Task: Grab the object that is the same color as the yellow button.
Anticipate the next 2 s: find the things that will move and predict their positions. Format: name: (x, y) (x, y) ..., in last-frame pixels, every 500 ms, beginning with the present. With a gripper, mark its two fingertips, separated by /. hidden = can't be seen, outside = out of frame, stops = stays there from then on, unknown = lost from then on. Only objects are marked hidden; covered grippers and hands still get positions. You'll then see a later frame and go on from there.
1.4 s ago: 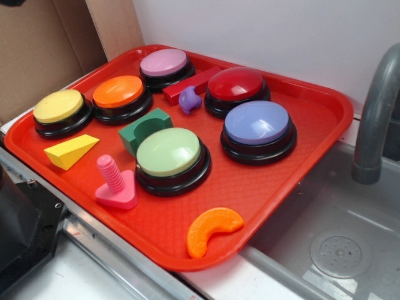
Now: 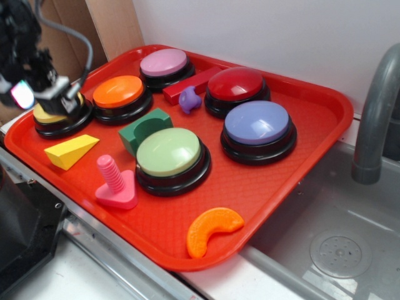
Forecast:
yellow wedge block: (71, 151) (71, 151) (72, 133) (75, 90) (78, 47)
robot's right gripper: (33, 103)/(70, 108) (42, 141)/(78, 147) (53, 156)/(85, 163) (84, 129)/(109, 136) (70, 57)/(98, 60)

